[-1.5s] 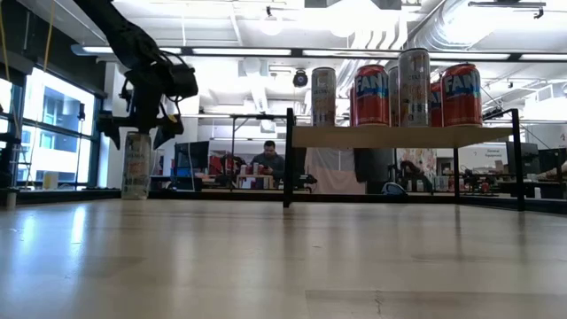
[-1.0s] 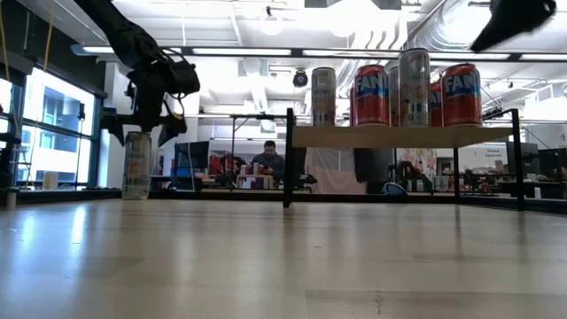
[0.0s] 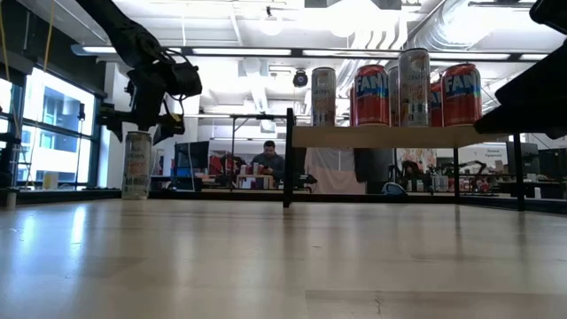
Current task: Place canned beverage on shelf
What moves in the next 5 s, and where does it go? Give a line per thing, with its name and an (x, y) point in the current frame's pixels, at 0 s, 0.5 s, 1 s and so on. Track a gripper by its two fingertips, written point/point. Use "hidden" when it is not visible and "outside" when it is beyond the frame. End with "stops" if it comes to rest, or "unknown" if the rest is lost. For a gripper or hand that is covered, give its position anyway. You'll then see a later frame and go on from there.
slim silver Celsius can: (136, 166) (137, 166) (137, 166) (148, 139) (175, 100) (216, 79) (259, 63) (302, 47) (314, 49) (313, 66) (306, 82)
robot's left gripper: (121, 139)/(151, 143) (123, 142)/(151, 146) (126, 143)/(147, 146) (136, 116)/(157, 119) (178, 80)/(196, 79) (231, 10)/outside outside (293, 25)/(316, 12) (292, 2)/outside (294, 53)/(317, 46) (288, 63)/(311, 57)
robot's right gripper: (494, 103)/(472, 128) (493, 101)/(472, 127) (498, 104)/(474, 129) (455, 92)/(452, 111) (436, 125)/(439, 139) (426, 134)/(431, 146) (425, 137)/(430, 150) (430, 140)/(432, 156) (412, 150)/(419, 164) (415, 149)/(420, 165) (417, 150)/(421, 167)

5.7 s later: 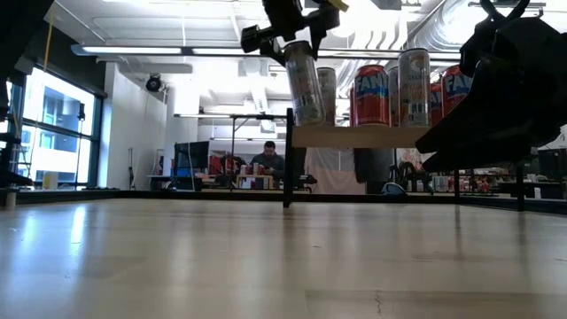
slim silver Celsius can: (305, 83) (311, 86) (313, 85) (312, 86) (311, 87) (312, 87) (314, 87) stops
robot's left gripper: (287, 65)/(313, 59) (293, 72)/(318, 66) (297, 69)/(322, 63) (295, 68)/(320, 61) (293, 66)/(321, 60) (295, 65)/(323, 58) (300, 64)/(328, 56) (302, 63)/(329, 54) stops

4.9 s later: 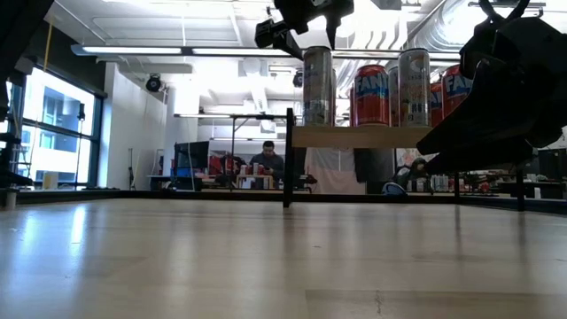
robot's left gripper: (303, 58)/(332, 50) (299, 46)/(327, 37) (289, 49)/(318, 43) (285, 61)/(314, 56) (294, 68)/(322, 62) (301, 62)/(329, 54) (308, 63)/(336, 53) stops

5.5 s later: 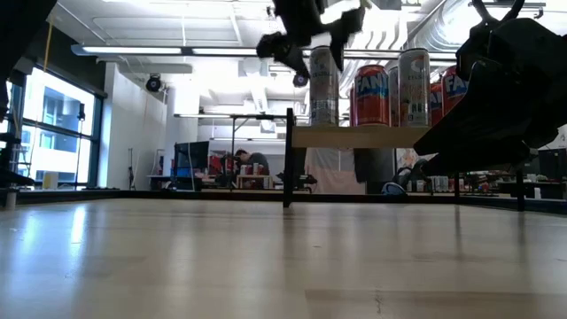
robot's left gripper: (308, 76)/(338, 70) (302, 93)/(332, 91) (306, 91)/(335, 88) (305, 94)/(334, 91) (308, 92)/(337, 87) (307, 86)/(336, 81) (305, 79)/(336, 76) (289, 52)/(321, 48) (215, 3)/outside (161, 63)/(181, 46) (202, 13)/outside
robot's right gripper: (415, 153)/(420, 171) (416, 153)/(421, 171) (416, 153)/(421, 171) (416, 153)/(421, 171) (416, 153)/(421, 171) (415, 152)/(420, 171) (415, 152)/(420, 171) (417, 153)/(421, 172) (410, 147)/(414, 166) (361, 112)/(363, 137) (303, 19)/(301, 44)

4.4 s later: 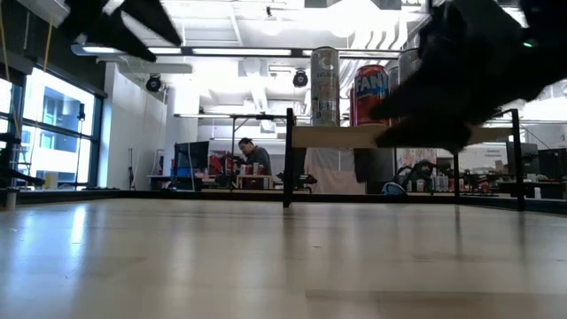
robot's left gripper: (159, 54)/(183, 40) (197, 22)/outside outside outside (139, 4)/(139, 4) (117, 20)/(117, 19) (125, 39)/(125, 39) (125, 42)/(125, 41) (129, 40)/(129, 40) (130, 41)/(130, 40) (130, 35)/(130, 35)
robot's right gripper: (374, 122)/(378, 144) (313, 39)/(311, 67) outside outside outside (444, 43)/(444, 43) (454, 71)/(454, 71) (439, 92)/(439, 92) (438, 78)/(438, 78) (438, 85)/(438, 85) (437, 92)/(437, 92)

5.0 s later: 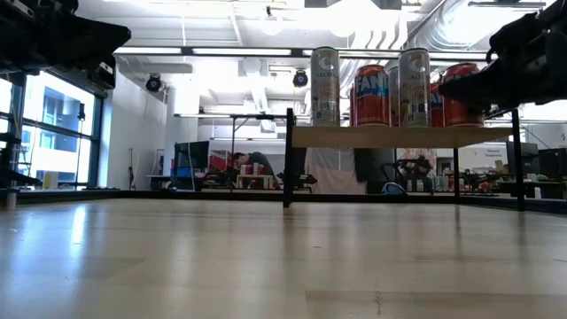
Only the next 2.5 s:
robot's left gripper: (130, 35)/(130, 35) (127, 62)/(127, 62) stops

